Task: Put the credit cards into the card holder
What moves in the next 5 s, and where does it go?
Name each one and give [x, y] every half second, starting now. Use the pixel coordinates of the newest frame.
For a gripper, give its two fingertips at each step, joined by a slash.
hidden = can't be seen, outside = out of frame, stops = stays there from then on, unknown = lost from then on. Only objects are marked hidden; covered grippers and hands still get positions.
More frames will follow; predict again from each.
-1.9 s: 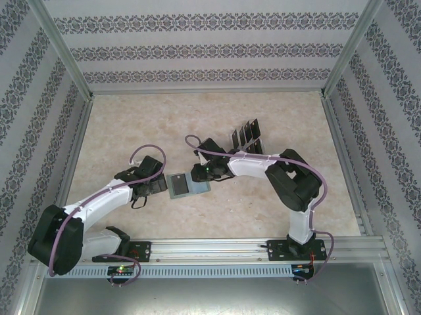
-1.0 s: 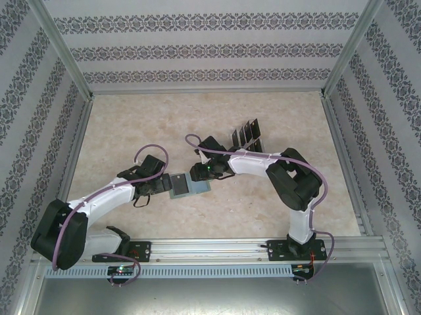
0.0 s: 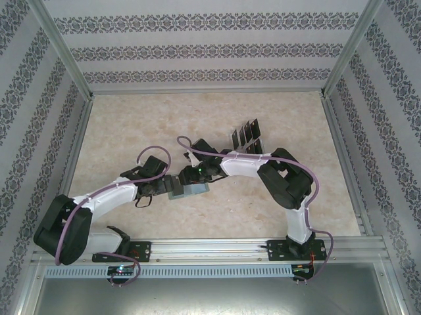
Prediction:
light blue card holder: [187, 185] [180, 188] [177, 188] [174, 188] stops
black credit card: [176, 186] [168, 188] stops
black credit card: [235, 139] [235, 139] [235, 139] [235, 139] hidden hidden hidden [235, 139] [232, 136] [228, 133] [216, 136]
robot's left gripper: [145, 190]/[167, 185] [140, 184]/[162, 176] [132, 186]/[155, 177] [125, 181]/[148, 171] [128, 181]/[151, 170] [135, 188]/[158, 180] [136, 189]/[159, 181] stops
robot's right gripper: [181, 182]/[189, 181] [173, 185]/[182, 184] [161, 187]/[170, 186] [151, 182]/[160, 180] [160, 156]/[168, 156] [217, 142]/[226, 141] [232, 136]/[238, 134] [234, 135]/[239, 134] [234, 137]/[237, 136] [235, 136]/[236, 136] [227, 123]/[228, 123]

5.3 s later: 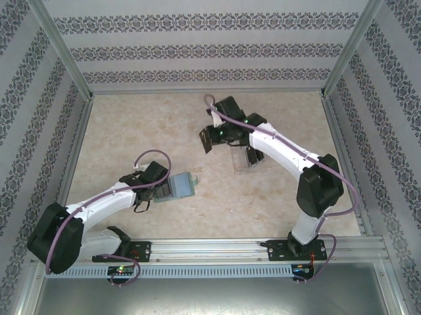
black credit card: [205, 140] [190, 175] [180, 178] [177, 183] [177, 183] [177, 184] [176, 184] [180, 183] [181, 183] stops
robot's left gripper: [139, 192]/[163, 187] [136, 196]/[160, 191] [134, 198]/[158, 192] [134, 199]/[157, 192] [134, 199]/[157, 192] [134, 199]/[157, 192] [134, 199]/[157, 192] [131, 201]/[154, 194] [132, 197]/[155, 190] [139, 195]/[163, 189] [136, 198]/[159, 192]
robot's right gripper: [208, 137]/[209, 137] [194, 172]/[194, 172] [184, 174]/[184, 174] [182, 180]/[182, 180] [181, 180]/[182, 180] [182, 182]/[182, 182] [181, 182]/[181, 182] [186, 180]/[186, 180] [183, 181]/[184, 181] [185, 176]/[185, 176] [187, 177]/[187, 177]

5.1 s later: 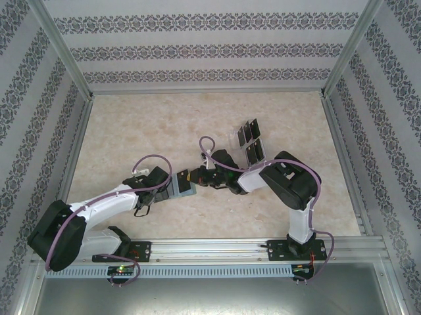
black credit card: [184, 181] [182, 181] [181, 181] [179, 180] [178, 180] [179, 182] [179, 182] [177, 181] [176, 181] [174, 182] [172, 183]
robot's right gripper: [188, 178]/[188, 178] [189, 178]/[189, 178] [185, 178]/[186, 178] [185, 177]/[185, 177] [182, 177]/[182, 177] [186, 179]/[186, 179] [184, 179]/[184, 179] [182, 179]/[182, 179] [181, 178]/[181, 178] [181, 178]/[181, 178] [178, 180]/[178, 180]

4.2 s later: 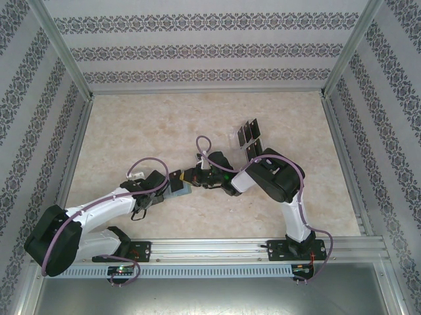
black credit card: hidden hidden hidden hidden hidden hidden [157, 190] [161, 189] [164, 189] stops
black credit card: [176, 181] [173, 182] [171, 183] [170, 184] [169, 184] [166, 184] [165, 185] [169, 186] [171, 186] stops
robot's left gripper: [130, 201]/[153, 194] [130, 201]/[153, 194] [129, 202]/[153, 194] [129, 202]/[153, 194] [130, 197]/[154, 189] [131, 195]/[155, 187] [133, 190]/[156, 182] [136, 187]/[158, 177] [140, 187]/[161, 178] [136, 191]/[157, 182] [134, 198]/[155, 189]
robot's right gripper: [181, 178]/[181, 178] [180, 179]/[180, 180] [176, 180]/[176, 180] [175, 181]/[175, 181] [173, 181]/[174, 181] [171, 182]/[171, 182] [167, 182]/[170, 183] [170, 181]/[176, 183] [184, 182]/[185, 182] [184, 179]/[184, 179] [183, 183]/[183, 183]

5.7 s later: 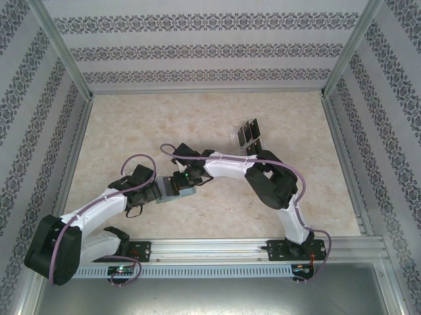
light blue card holder: [175, 188] [174, 188] [173, 188] [173, 188] [173, 188] [172, 188] [170, 188] [170, 188] [175, 187] [185, 186] [185, 186]
black credit card: [166, 189] [165, 189] [164, 189] [164, 189] [164, 189] [163, 190] [161, 190] [161, 190] [166, 189] [176, 187] [176, 187]
black credit card: [171, 186] [170, 186] [170, 187] [169, 187] [169, 187] [166, 188] [164, 188] [163, 188] [169, 187] [179, 186] [180, 186]
robot's left gripper: [133, 201]/[154, 192] [132, 200]/[152, 190] [129, 198]/[150, 188] [130, 198]/[151, 188] [130, 199]/[151, 189] [130, 199]/[151, 189] [130, 199]/[152, 189] [130, 200]/[151, 190] [131, 196]/[152, 186] [138, 190]/[160, 182] [143, 183]/[166, 178]
robot's right gripper: [179, 187]/[179, 187] [178, 187]/[178, 187] [177, 187]/[177, 187] [173, 185]/[174, 184] [178, 183]/[179, 183] [176, 185]/[176, 185] [172, 187]/[172, 187] [169, 185]/[170, 185] [178, 185]/[179, 185] [189, 184]/[189, 184] [189, 184]/[189, 184]

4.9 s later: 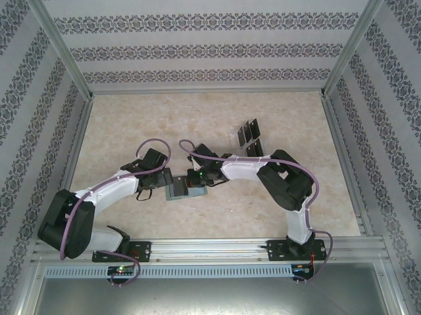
robot's left gripper: [144, 183]/[166, 178] [142, 185]/[165, 180] [142, 188]/[165, 183] [142, 188]/[165, 183] [142, 188]/[164, 183] [142, 188]/[164, 183] [142, 188]/[164, 183] [142, 188]/[164, 183] [141, 185]/[163, 179] [150, 177]/[172, 171] [160, 179]/[180, 173]
robot's right gripper: [189, 184]/[189, 184] [189, 184]/[189, 184] [189, 184]/[189, 184] [189, 184]/[189, 184] [184, 184]/[185, 184] [186, 184]/[186, 184] [186, 183]/[187, 183] [184, 184]/[185, 184] [181, 171]/[187, 171] [200, 174]/[211, 173] [206, 178]/[215, 178]

